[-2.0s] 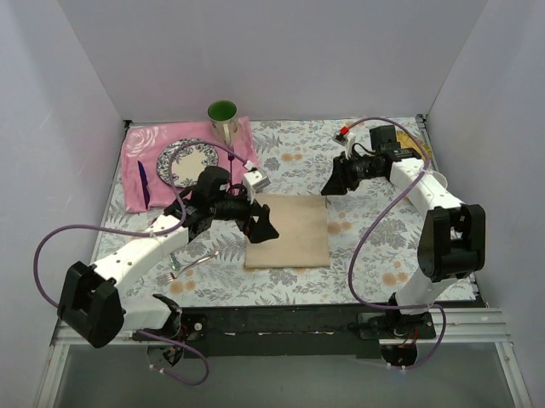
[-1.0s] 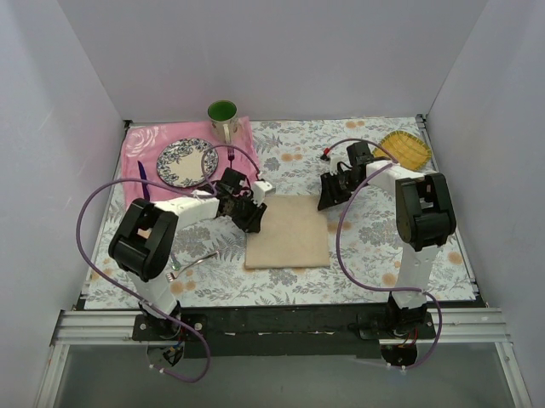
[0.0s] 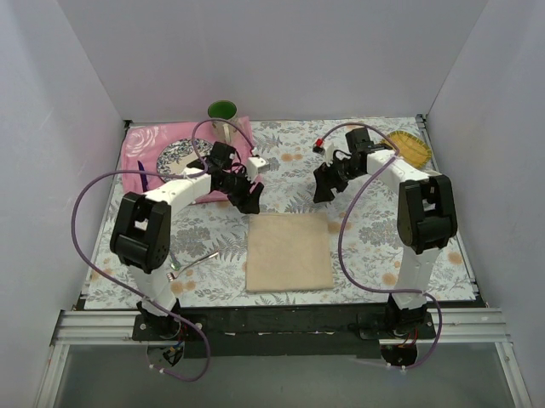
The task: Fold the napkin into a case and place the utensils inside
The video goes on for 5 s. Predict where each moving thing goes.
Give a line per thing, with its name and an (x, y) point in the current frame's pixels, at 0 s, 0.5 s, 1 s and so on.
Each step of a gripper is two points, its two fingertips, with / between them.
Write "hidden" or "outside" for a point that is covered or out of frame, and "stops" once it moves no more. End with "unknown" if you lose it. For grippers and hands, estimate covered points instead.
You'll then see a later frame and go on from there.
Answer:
robot's left gripper: (251, 202)/(259, 212) (251, 214)/(257, 224) (252, 214)/(257, 222) (250, 211)/(257, 220) (253, 216)/(257, 222) (254, 212)/(257, 216) (254, 209)/(259, 214) (257, 208)/(259, 210) (257, 208)/(258, 209) (255, 212)/(256, 213) (258, 228)/(258, 230)
robot's right gripper: (314, 201)/(324, 190) (315, 213)/(321, 204) (318, 219)/(321, 213) (318, 217)/(320, 213) (317, 215)/(319, 213) (317, 210)/(317, 210) (317, 209)/(317, 209) (317, 209)/(317, 209) (316, 206)/(316, 206) (317, 205)/(317, 205) (317, 223)/(317, 223)

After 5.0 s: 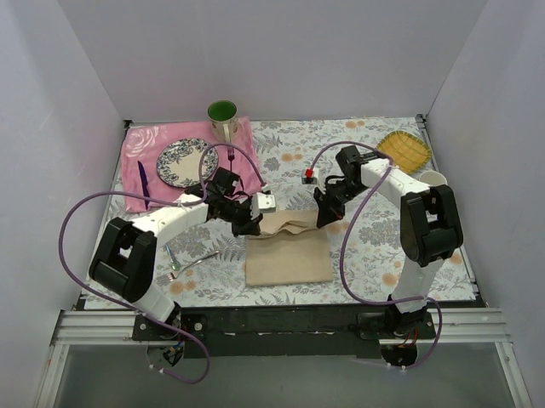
robot's left gripper: (259, 232)/(259, 234) (258, 244)/(258, 245) (256, 245)/(256, 252) (251, 206)/(255, 212) (249, 207)/(254, 214) (254, 212)/(257, 215) (255, 209)/(256, 211) (252, 221)/(253, 223) (253, 236)/(254, 242) (251, 235)/(254, 250) (255, 240)/(256, 255)
robot's right gripper: (317, 225)/(317, 225) (321, 245)/(321, 245) (321, 249)/(321, 242) (317, 209)/(321, 202) (320, 210)/(325, 203) (319, 210)/(320, 210) (319, 210)/(319, 210) (318, 221)/(318, 221) (317, 233)/(317, 233) (320, 248)/(320, 248) (320, 249)/(320, 248)

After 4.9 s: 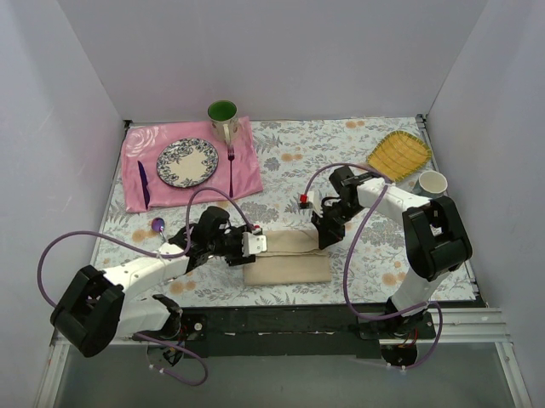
robot's left gripper: (254, 241)/(255, 257) (258, 240)/(258, 255) (257, 246)/(256, 260) (256, 248)/(256, 258) (255, 252)/(255, 254) (257, 246)/(257, 248) (255, 254)/(255, 256) (256, 252)/(256, 253) (253, 247)/(253, 254) (252, 214)/(270, 232) (258, 217)/(272, 216)
robot's right gripper: (319, 247)/(319, 247) (321, 256)/(321, 250) (320, 258)/(320, 250) (320, 251)/(320, 251) (319, 248)/(319, 248) (319, 248)/(319, 248) (320, 257)/(320, 257) (318, 259)/(318, 259) (317, 254)/(317, 254) (318, 254)/(318, 254) (314, 246)/(314, 234)

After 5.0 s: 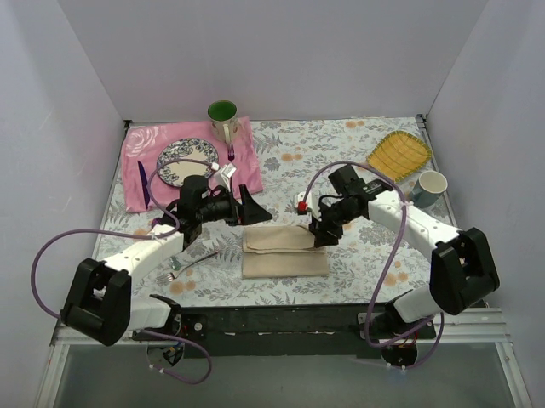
robot's left gripper: (258, 217)/(272, 216) (264, 222)/(274, 220) (264, 227)/(273, 224) (267, 231)/(275, 227) (267, 242)/(273, 237) (267, 242)/(273, 237) (273, 232)/(278, 227) (274, 233)/(280, 227) (265, 227)/(270, 223) (271, 239)/(274, 236) (274, 237)/(277, 235)
robot's right gripper: (314, 246)/(314, 234) (306, 215)/(308, 210) (309, 230)/(311, 228) (311, 238)/(313, 237) (309, 233)/(312, 231) (289, 227)/(294, 225) (294, 238)/(297, 239) (295, 238)/(297, 239) (295, 238)/(298, 238) (290, 223)/(292, 223) (311, 215)/(313, 215)

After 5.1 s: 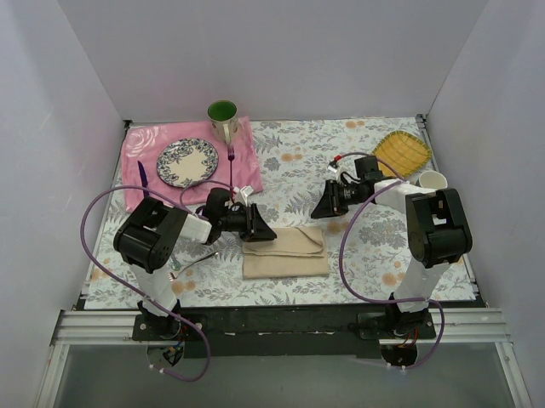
robot's left gripper: (274, 237)/(277, 236) (274, 237)/(276, 236) (273, 239)/(276, 237) (300, 238)/(301, 239) (316, 245)/(317, 245) (312, 245)/(313, 246) (309, 252)/(309, 253) (315, 248)/(315, 249) (318, 245)/(318, 247) stops
robot's right gripper: (311, 216)/(313, 216) (312, 233)/(314, 233) (312, 238)/(313, 239) (312, 242)/(312, 242) stops

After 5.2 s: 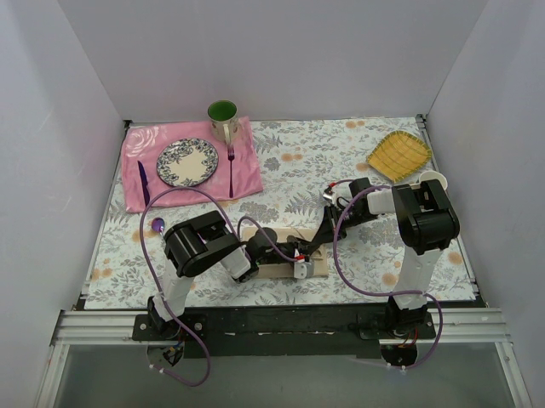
robot's left gripper: (321, 245)/(320, 247) (322, 250)/(322, 251) (322, 250)/(322, 251) (321, 250)/(321, 251) (320, 250)/(320, 252) (319, 249)/(319, 251) (317, 247)/(316, 248) (316, 238)/(315, 247) (304, 244)/(303, 259) (301, 251)/(300, 261) (301, 248)/(301, 257)
robot's right gripper: (312, 243)/(312, 243) (310, 239)/(310, 239) (295, 228)/(295, 229) (304, 234)/(306, 236) (293, 222)/(294, 224) (303, 235)/(304, 236) (306, 220)/(307, 221) (315, 232)/(317, 233) (318, 240)/(320, 241) (322, 256)/(322, 257) (323, 258)/(325, 259)

